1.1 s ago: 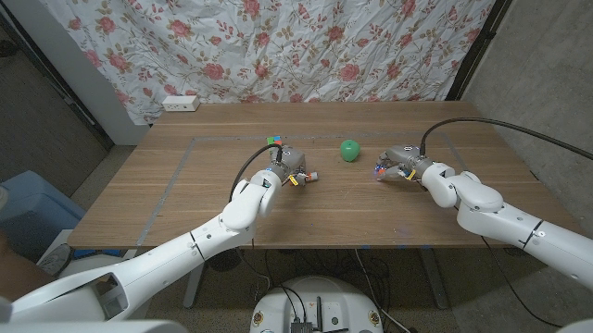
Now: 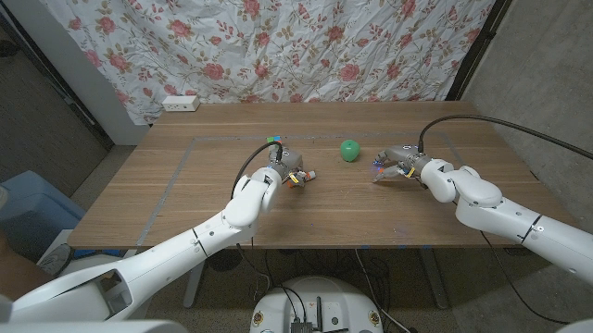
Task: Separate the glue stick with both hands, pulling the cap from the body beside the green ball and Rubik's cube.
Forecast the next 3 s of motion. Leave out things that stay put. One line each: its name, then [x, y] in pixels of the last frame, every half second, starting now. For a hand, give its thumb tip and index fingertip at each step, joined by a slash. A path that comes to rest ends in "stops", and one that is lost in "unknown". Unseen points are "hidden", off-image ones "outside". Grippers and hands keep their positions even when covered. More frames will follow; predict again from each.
left robot hand: [302, 185]/[303, 172] [302, 184]/[302, 171] [303, 183]/[300, 170] [302, 177]/[298, 163] [300, 170]/[296, 154] [295, 158]/[286, 144] [289, 146]/[273, 133]
right robot hand: [373, 181]/[374, 166] [373, 180]/[374, 163] [373, 179]/[374, 161] [371, 175]/[376, 157] [370, 171]/[379, 153] [369, 162]/[377, 145] [367, 151]/[376, 138]

